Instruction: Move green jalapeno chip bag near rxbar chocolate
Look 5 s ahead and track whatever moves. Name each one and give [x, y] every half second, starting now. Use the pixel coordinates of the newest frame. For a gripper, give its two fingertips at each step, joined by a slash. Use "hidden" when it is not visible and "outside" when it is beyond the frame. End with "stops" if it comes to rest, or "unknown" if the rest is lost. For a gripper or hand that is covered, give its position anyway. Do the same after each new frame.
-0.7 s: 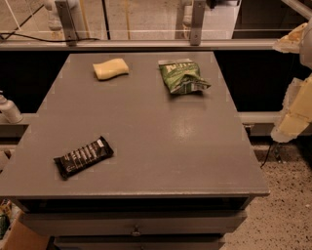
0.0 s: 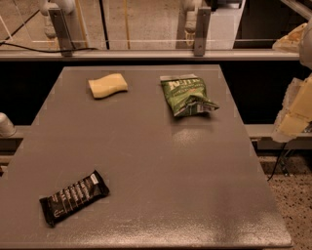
green jalapeno chip bag: [187, 96] [187, 96] [187, 96] [187, 96] [187, 96] [186, 95] [183, 92] [184, 95] [172, 105] [159, 116] [152, 131]
robot gripper: [273, 46]/[276, 138] [256, 58]/[252, 140] [239, 69]/[227, 142] [228, 74]/[212, 137] [219, 78]/[203, 132] [210, 84]/[198, 121] [201, 93]/[198, 102] [200, 92]/[198, 98] [191, 97]/[188, 104] [181, 103]/[177, 113] [176, 115]/[173, 128]

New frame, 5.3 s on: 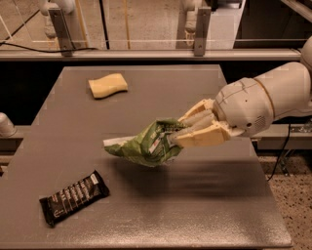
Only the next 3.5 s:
green jalapeno chip bag: [148, 144] [144, 148] [139, 152] [134, 159] [126, 165] [120, 168] [113, 162] [113, 162]
robot gripper: [173, 126]/[170, 140] [167, 129]/[166, 143] [162, 131]/[162, 145] [157, 141]/[159, 154] [151, 150]/[155, 163] [143, 152]/[157, 179] [130, 140]/[177, 210] [137, 129]/[192, 211]

